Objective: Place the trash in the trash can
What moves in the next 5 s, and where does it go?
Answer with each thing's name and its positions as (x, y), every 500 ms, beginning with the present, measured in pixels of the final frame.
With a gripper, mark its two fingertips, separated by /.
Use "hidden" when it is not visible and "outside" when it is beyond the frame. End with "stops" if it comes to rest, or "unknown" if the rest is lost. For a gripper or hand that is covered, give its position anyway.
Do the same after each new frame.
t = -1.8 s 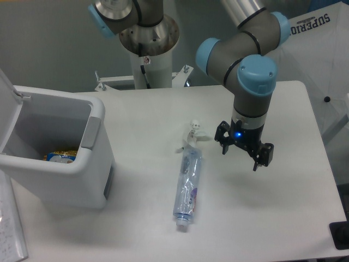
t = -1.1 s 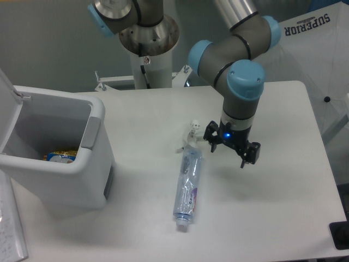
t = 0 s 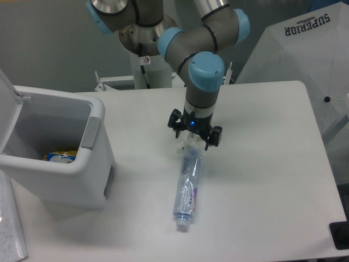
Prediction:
crumpled white wrapper: (193, 138) hidden hidden (216, 140) (206, 146) (130, 127) (67, 117) (59, 138) (65, 159) stops
gripper: (205, 147)/(178, 136) (204, 138)/(180, 129) (193, 138)/(193, 138) (205, 126)/(205, 126) (190, 131)/(190, 131) (135, 104)/(135, 104) (37, 87)/(37, 87) (39, 101)/(13, 70) (108, 118)/(68, 94) (198, 180)/(159, 167) (203, 206)/(169, 197)

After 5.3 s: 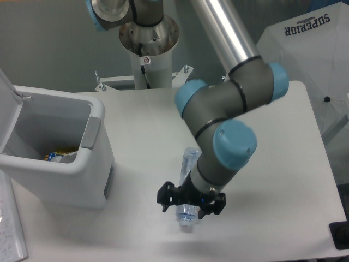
clear plastic bottle: (188, 187) hidden hidden (190, 187) (190, 187) (190, 185) (189, 181) (167, 194) (130, 177) (92, 142) (55, 113)
gripper: (199, 215)/(166, 208) (198, 220)/(167, 214) (199, 223)/(169, 218) (197, 228)/(169, 222) (193, 226)/(173, 222) (189, 224)/(177, 221) (184, 220)/(183, 220) (171, 213)/(170, 212) (119, 198)/(119, 198) (76, 134)/(76, 134) (26, 87)/(26, 87)

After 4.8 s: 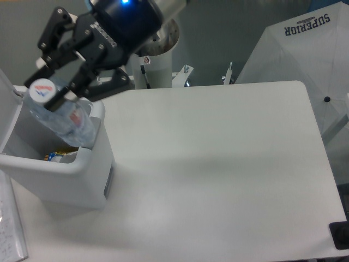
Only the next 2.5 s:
clear plastic bottle: (63, 115) (40, 109) (46, 121) (68, 157) stops
gripper: (38, 95)/(38, 95) (13, 84)/(13, 83) (26, 111)/(15, 93) (64, 119)/(38, 82) (195, 153)/(155, 125) (256, 179)/(219, 170)

